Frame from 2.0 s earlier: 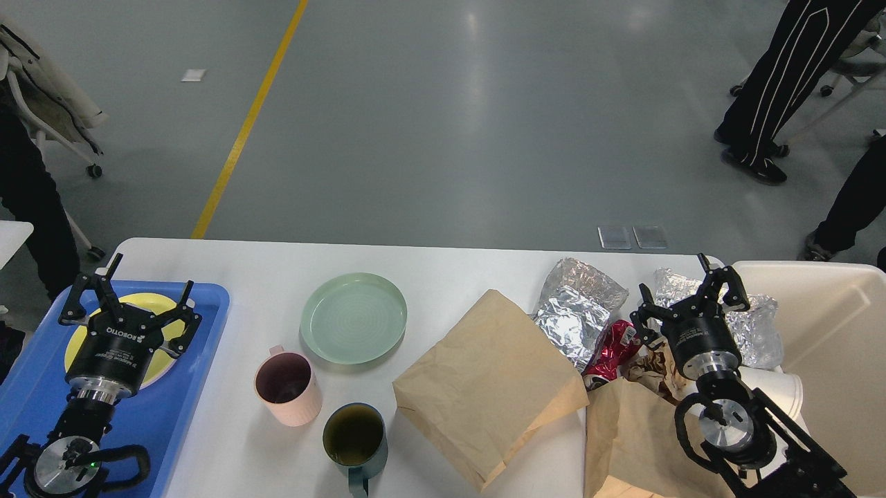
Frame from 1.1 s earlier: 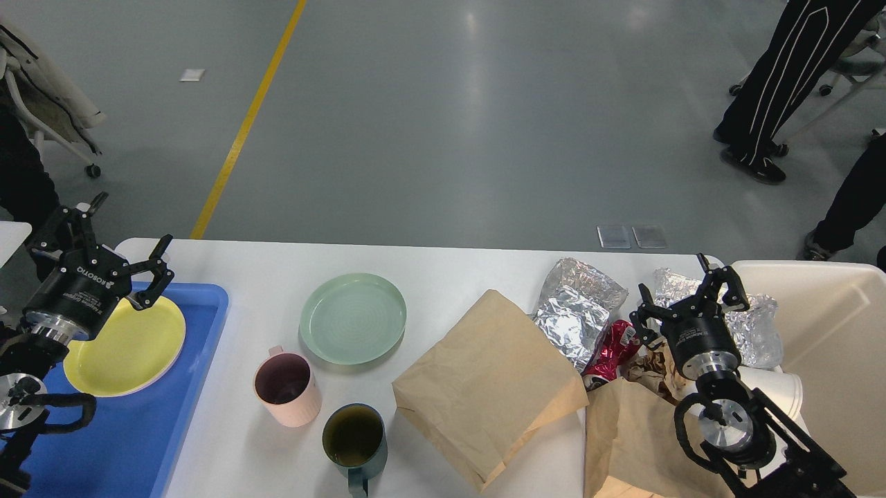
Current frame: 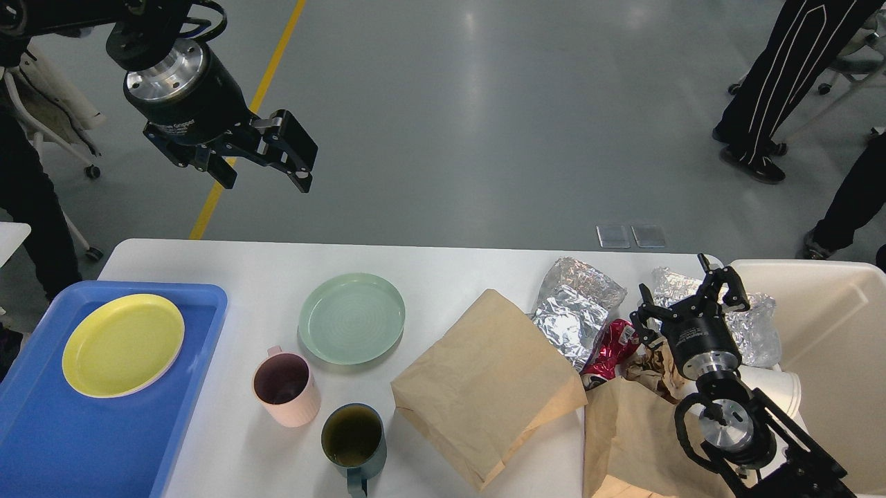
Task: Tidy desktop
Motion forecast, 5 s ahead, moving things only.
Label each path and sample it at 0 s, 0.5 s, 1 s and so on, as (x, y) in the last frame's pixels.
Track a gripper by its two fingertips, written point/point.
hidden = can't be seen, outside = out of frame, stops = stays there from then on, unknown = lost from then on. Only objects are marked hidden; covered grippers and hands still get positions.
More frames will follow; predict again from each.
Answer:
dark teal mug: (356, 443) (356, 443) (356, 443) (356, 443) (356, 443) (356, 443) (356, 443) (352, 444) (342, 444) (328, 434) (295, 370)
robot's left gripper: (310, 183)/(240, 177) (362, 217)/(272, 205) (320, 229)/(225, 242) (307, 348)/(234, 358) (302, 416)/(245, 424) (335, 442)/(284, 443) (335, 448)/(300, 453) (331, 448)/(321, 450) (310, 451)/(310, 451) (301, 451)/(301, 451) (261, 370)/(261, 370)

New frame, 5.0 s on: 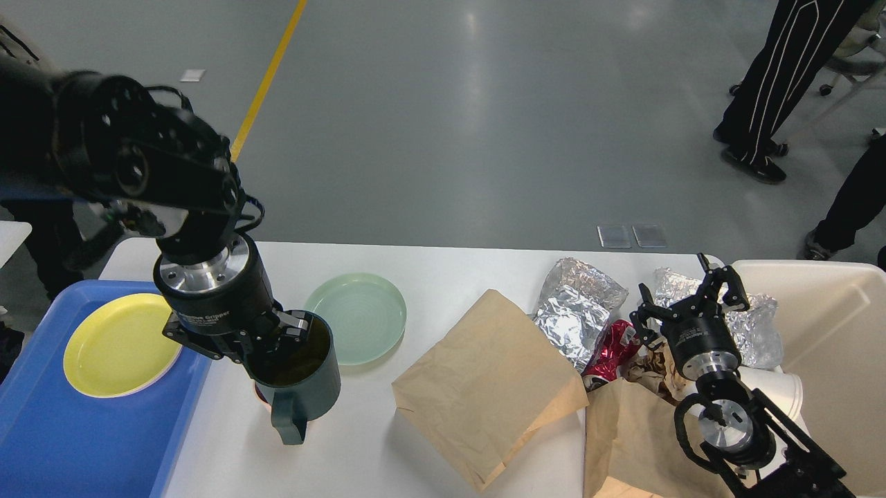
dark teal mug: (295, 371) (278, 341) (123, 373) (31, 407) (6, 435) (13, 440) (22, 447) stops
robot's left gripper: (261, 371)/(261, 371) (242, 331)/(242, 331) (88, 378)/(88, 378) outside outside outside outside (54, 368)/outside (214, 279)/(133, 291) (301, 283)/(216, 288) (295, 304)/(213, 312)

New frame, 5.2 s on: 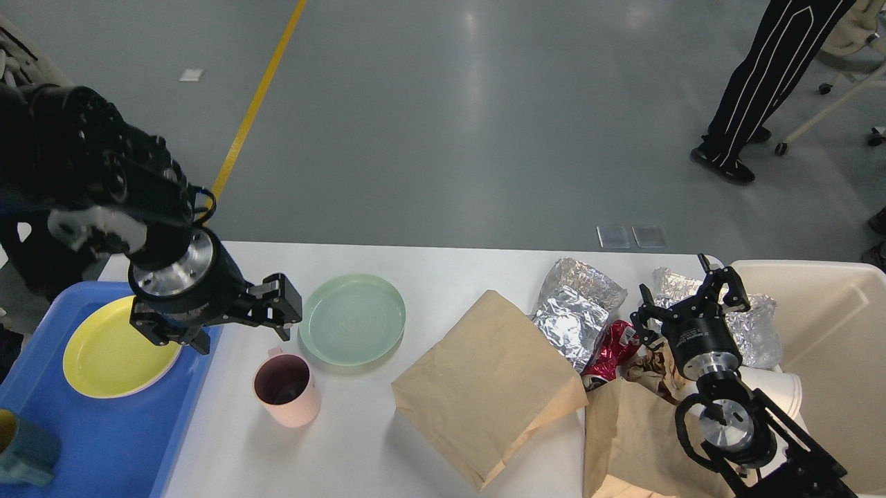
pink mug: (288, 389) (288, 389) (288, 389) (288, 389) (287, 392) (284, 397) (270, 368) (258, 306) (227, 302) (143, 348) (88, 422)
robot's left gripper: (284, 327)/(210, 337) (259, 377)/(199, 396) (286, 382)/(235, 403) (277, 391)/(251, 402) (266, 403)/(262, 405) (262, 411)/(262, 411) (232, 382)/(232, 382) (225, 309)/(225, 309) (196, 300)/(196, 300) (99, 384)/(99, 384) (61, 447)/(61, 447)

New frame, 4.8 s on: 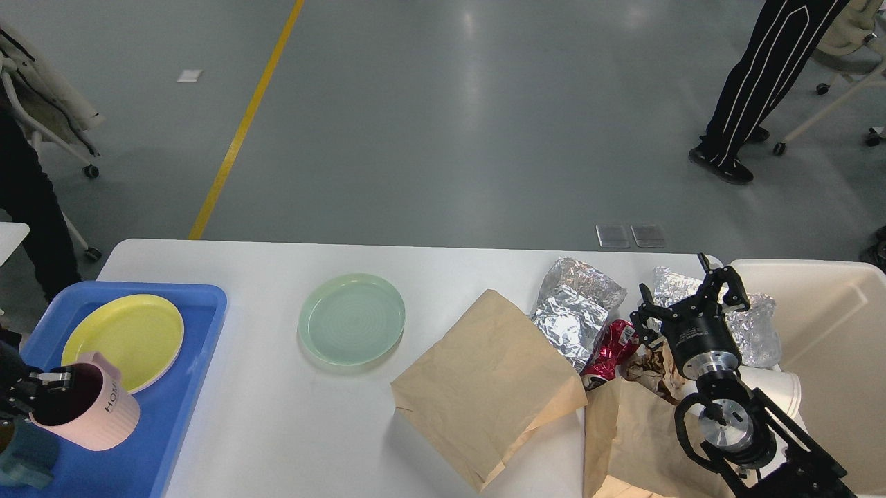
pink mug: (87, 405) (91, 438) (106, 428) stops
robot's left gripper: (58, 417)/(58, 417) (59, 455)/(59, 455) (99, 420)/(34, 445) (105, 421)/(40, 449) (83, 375)/(5, 397) (194, 243)/(110, 259) (264, 217)/(177, 238) (276, 269)/(184, 273) (269, 272)/(183, 278) (271, 321)/(214, 347) (317, 341)/(278, 379)

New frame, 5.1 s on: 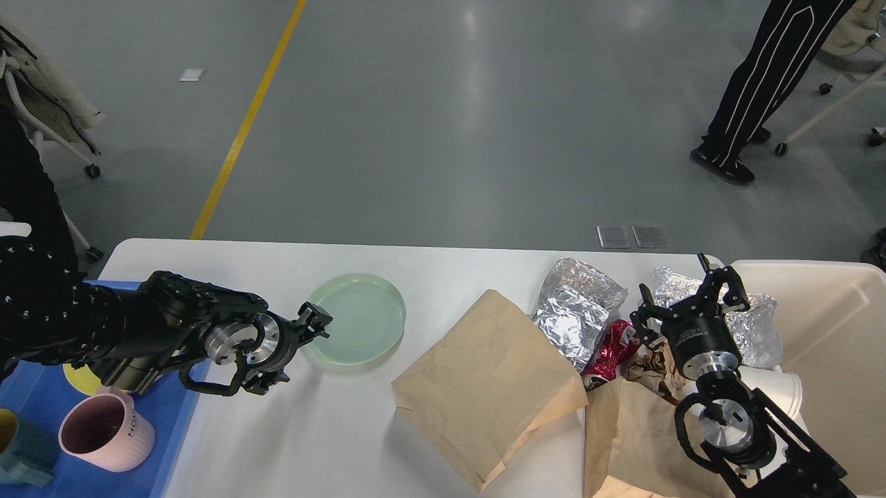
pale green plate: (353, 320) (353, 320) (353, 320) (354, 320) (361, 324) (355, 316) (323, 264) (283, 234) (115, 232) (93, 283) (100, 318)
robot's left gripper: (319, 336)/(283, 375) (310, 322)/(282, 362) (326, 327)/(306, 350) (324, 344)/(317, 353) (323, 360)/(323, 360) (315, 356)/(315, 356) (255, 293)/(255, 293) (238, 272)/(238, 272) (18, 272)/(18, 272) (5, 362)/(5, 362) (55, 364)/(55, 364)

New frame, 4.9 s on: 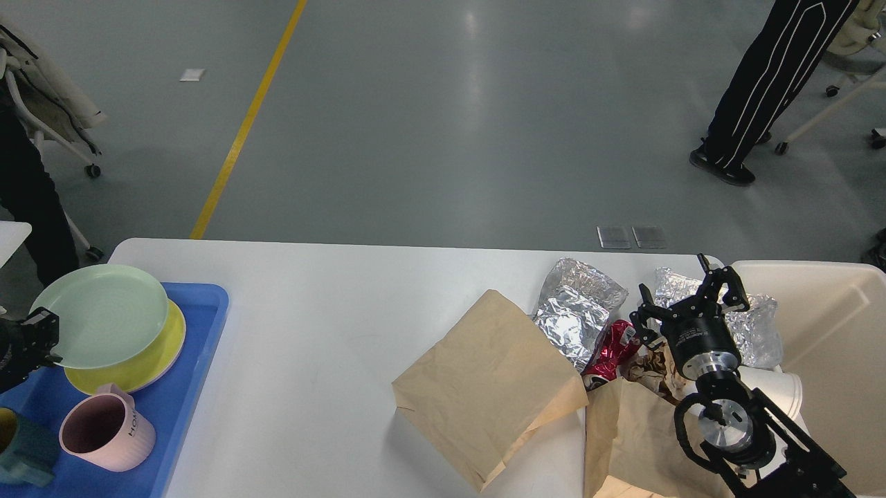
pale green plate: (98, 317) (113, 331) (125, 342) stops
robot's left gripper: (50, 362)/(50, 362) (72, 360)/(48, 387) (69, 328)/(26, 377) (52, 148)/(62, 208) (131, 132)/(185, 175) (137, 203)/(200, 231) (142, 207)/(205, 233) (172, 239)/(231, 263) (178, 243)/(237, 265) (180, 234)/(238, 254) (170, 234)/(231, 251)

